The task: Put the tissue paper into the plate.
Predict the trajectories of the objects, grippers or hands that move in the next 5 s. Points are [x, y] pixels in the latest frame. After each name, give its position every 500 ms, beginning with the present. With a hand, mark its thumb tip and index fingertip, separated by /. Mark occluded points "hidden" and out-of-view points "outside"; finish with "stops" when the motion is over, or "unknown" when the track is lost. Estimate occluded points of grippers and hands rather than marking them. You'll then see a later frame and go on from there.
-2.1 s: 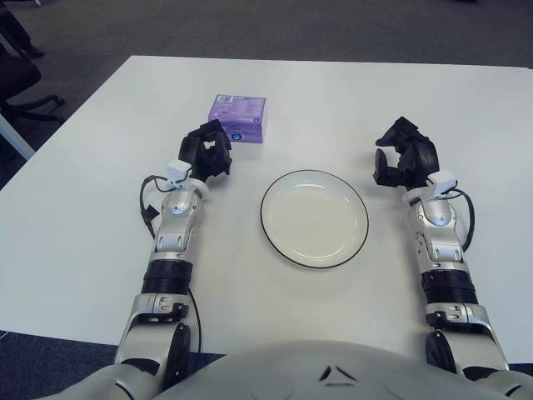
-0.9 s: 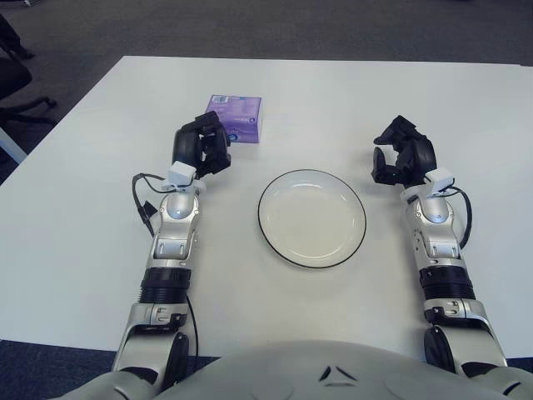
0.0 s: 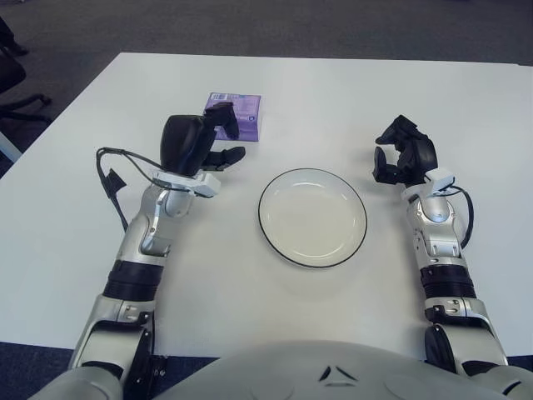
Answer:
hand on the left: [245, 150]/[236, 138] [248, 134]/[241, 102] [250, 127]/[258, 70] [252, 134]/[270, 73] [253, 139]/[274, 78] [253, 138]/[272, 81] [251, 134]/[266, 79] [249, 131]/[261, 76] [248, 132]/[257, 79] [249, 134]/[257, 83] [251, 137]/[257, 87]

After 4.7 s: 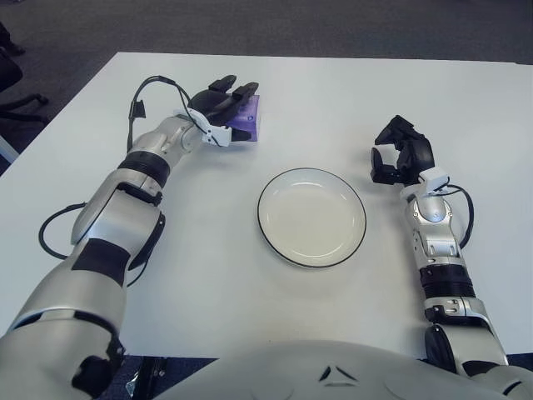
purple tissue pack: [232, 117] [232, 117] [232, 117] [230, 118] [229, 120] [228, 123] [222, 127] [220, 120] [238, 118] [262, 117] [281, 128]
hand on the left: [251, 136]/[258, 85] [251, 138]/[257, 88] [252, 139]/[257, 93] [253, 138]/[254, 98] [251, 138]/[253, 102] [248, 138]/[252, 105] [237, 143]/[248, 113] [231, 141]/[248, 110] [246, 144]/[270, 110] [266, 149]/[297, 110] [281, 163]/[319, 124]

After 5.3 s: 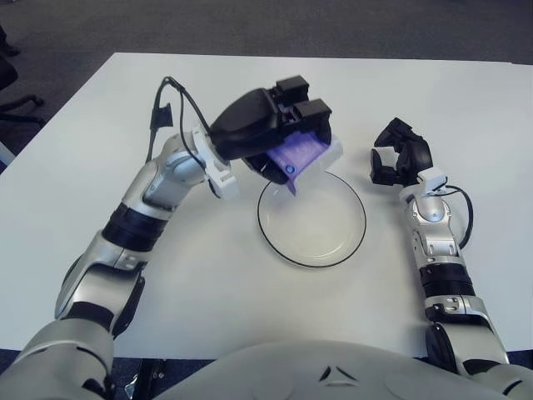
purple tissue pack: [290, 145] [300, 190] [309, 202] [319, 202] [321, 207] [322, 216] stops
hand on the left: [286, 180]/[327, 144] [292, 223]/[338, 192] [297, 232]/[347, 208] [305, 235]/[355, 208] [312, 236]/[361, 198] [314, 231]/[367, 187] [306, 225]/[367, 180] [300, 222]/[368, 174] [286, 200]/[342, 140] [264, 175]/[311, 117] [246, 160]/[287, 108]
hand on the right: [373, 149]/[374, 145] [374, 150]/[376, 147] [376, 148]/[377, 147] [372, 148]/[374, 146] [367, 149]/[370, 146] [362, 153]/[366, 149] [364, 154]/[368, 150] [368, 152]/[371, 149] stops

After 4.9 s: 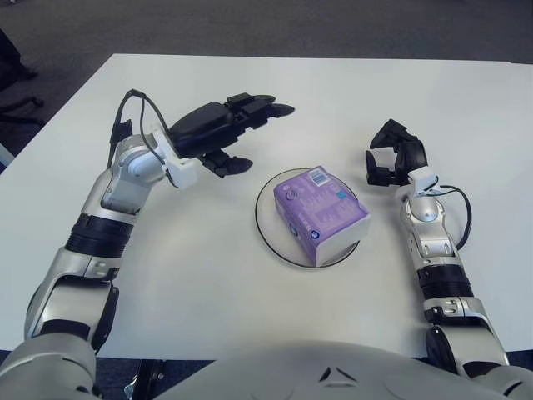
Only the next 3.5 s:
hand on the left: [252, 163]/[295, 109] [222, 145]/[255, 105] [219, 140]/[246, 112] [216, 136]/[237, 120] [212, 131]/[227, 127] [210, 131]/[223, 126] [208, 130]/[218, 124] [207, 130]/[215, 123]

